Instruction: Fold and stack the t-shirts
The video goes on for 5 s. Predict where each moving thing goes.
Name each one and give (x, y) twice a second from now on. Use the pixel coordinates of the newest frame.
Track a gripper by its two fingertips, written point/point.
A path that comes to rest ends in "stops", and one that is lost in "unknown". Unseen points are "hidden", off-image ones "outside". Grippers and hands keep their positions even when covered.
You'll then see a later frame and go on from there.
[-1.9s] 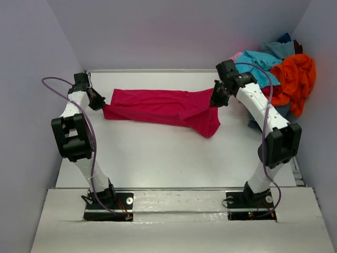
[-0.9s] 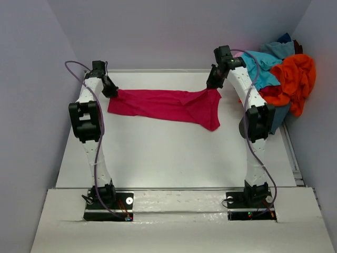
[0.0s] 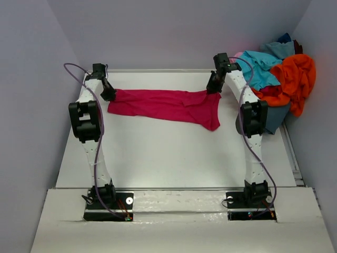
crimson t-shirt: (171, 106) (170, 106) (168, 108) (165, 110) (166, 109) (166, 107) stops
left gripper: (114, 100)/(115, 99) (111, 100)/(112, 99) (110, 108)/(111, 106) (110, 116)/(111, 115) (106, 112)/(107, 110) (104, 104)/(105, 103) (108, 99)/(110, 97) (112, 98)/(114, 97) (112, 99)/(115, 97) (111, 96)/(117, 91) (110, 92)/(119, 86)
right gripper: (207, 92)/(209, 93) (211, 92)/(212, 93) (211, 101)/(212, 102) (207, 112)/(208, 114) (205, 103)/(207, 105) (207, 95)/(209, 96) (211, 94)/(212, 95) (212, 96)/(213, 97) stops

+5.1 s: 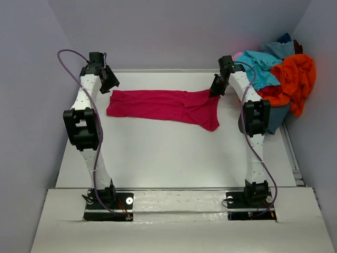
left gripper: (110, 92)/(119, 85) (118, 100)/(127, 95) (121, 109)/(130, 103) (121, 110)/(130, 105) (121, 111)/(129, 107) stops
right gripper: (209, 96)/(211, 97) (210, 96)/(211, 97) (209, 95)/(210, 96) (207, 92)/(210, 94) (206, 88)/(211, 92) (205, 87)/(209, 92) (196, 95)/(201, 99) (191, 102)/(196, 105) (191, 100)/(195, 102) (191, 101)/(194, 103) (191, 106)/(195, 109)

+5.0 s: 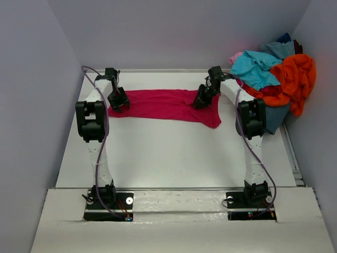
right gripper: (191, 106)/(195, 109) (190, 105)/(192, 106) (190, 105)/(192, 106) (189, 101)/(190, 102) (187, 95)/(191, 97) (187, 91)/(192, 93) (191, 96)/(195, 98) (187, 97)/(190, 99) (183, 93)/(186, 96) (190, 93)/(195, 97) (200, 107)/(205, 111)

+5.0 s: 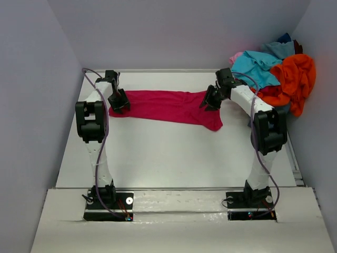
left gripper: (122, 113)/(130, 110) (123, 114)/(130, 110) (123, 114)/(131, 111) (123, 114)/(131, 111) (123, 114)/(131, 111) (123, 114)/(131, 111) (123, 114)/(131, 111) (123, 114)/(131, 111) (123, 113)/(131, 109) (124, 107)/(132, 103) (124, 101)/(133, 96)
right gripper: (200, 107)/(205, 111) (207, 113)/(214, 117) (212, 118)/(217, 123) (211, 121)/(216, 124) (211, 122)/(215, 124) (214, 121)/(215, 122) (218, 119)/(219, 121) (217, 116)/(223, 120) (212, 112)/(219, 116) (197, 114)/(203, 118) (197, 118)/(203, 121)

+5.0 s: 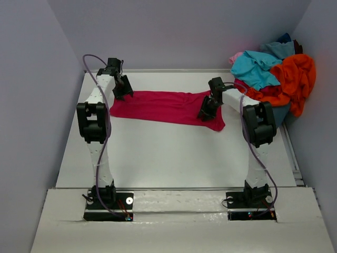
crimson t-shirt: (172, 108) (171, 108) (171, 108) (171, 109) (169, 109) (167, 109) (166, 109) (166, 114) (170, 121) (174, 127) (180, 133)
left gripper: (124, 101)/(133, 96) (125, 102)/(134, 98) (125, 103)/(133, 99) (121, 103)/(129, 99) (119, 104)/(126, 101) (117, 109)/(125, 105) (118, 118)/(125, 114) (123, 130)/(129, 127) (133, 143)/(138, 140) (144, 156)/(149, 154) (156, 168)/(161, 167)
right gripper: (197, 118)/(203, 121) (197, 118)/(202, 121) (197, 119)/(202, 122) (198, 121)/(204, 123) (200, 120)/(207, 122) (199, 115)/(205, 118) (198, 110)/(204, 113) (200, 103)/(206, 106) (199, 101)/(205, 104) (197, 101)/(204, 104) (196, 100)/(202, 103)

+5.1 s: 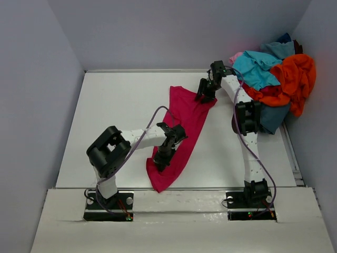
crimson t-shirt: (182, 134) (183, 136) (183, 136) (183, 136) (183, 136) (183, 136) (183, 136) (183, 136) (178, 135) (172, 134) (163, 130)
left gripper: (159, 171)/(164, 170) (162, 169)/(170, 172) (163, 152)/(177, 158) (162, 120)/(176, 123) (162, 108)/(175, 108) (170, 101)/(180, 101) (179, 103)/(188, 103) (173, 109)/(183, 108) (167, 108)/(177, 107) (159, 107)/(168, 106) (148, 102)/(156, 100)
right gripper: (195, 100)/(202, 103) (194, 99)/(201, 102) (195, 98)/(202, 101) (200, 103)/(208, 107) (200, 111)/(208, 115) (197, 113)/(205, 116) (196, 112)/(204, 115) (195, 108)/(202, 112) (194, 105)/(201, 108) (192, 103)/(199, 106) (191, 104)/(197, 108)

